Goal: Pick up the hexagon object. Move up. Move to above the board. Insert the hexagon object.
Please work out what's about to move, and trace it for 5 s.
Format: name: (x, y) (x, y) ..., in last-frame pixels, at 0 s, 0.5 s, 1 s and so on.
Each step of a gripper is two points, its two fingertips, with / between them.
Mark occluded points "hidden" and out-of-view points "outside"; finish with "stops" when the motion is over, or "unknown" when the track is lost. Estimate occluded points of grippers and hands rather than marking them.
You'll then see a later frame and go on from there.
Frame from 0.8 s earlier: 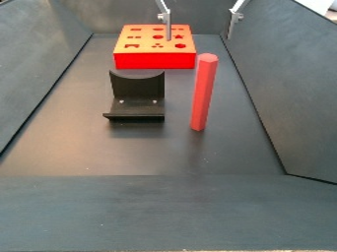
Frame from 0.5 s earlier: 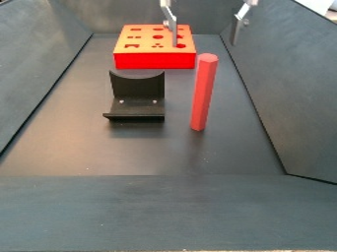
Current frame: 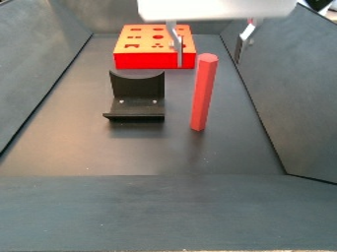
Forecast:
red hexagonal peg: (203, 92) (206, 91) (206, 89) (205, 88) (207, 88) (210, 62) (216, 40) (217, 22) (213, 16) hidden hidden
gripper: (183, 64)/(233, 62) (184, 81)/(230, 79) (196, 80)/(217, 79) (197, 76)/(218, 75) (197, 74)/(218, 74) (199, 47)/(223, 47) (211, 1)/(239, 3) outside outside outside outside

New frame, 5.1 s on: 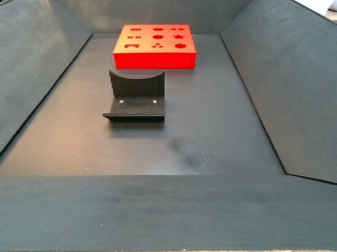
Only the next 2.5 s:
red hexagonal peg: hidden hidden (176, 18) (178, 19) (182, 21) (185, 22)
gripper: outside outside outside outside (174, 3)/(188, 3) (180, 11)/(193, 11)

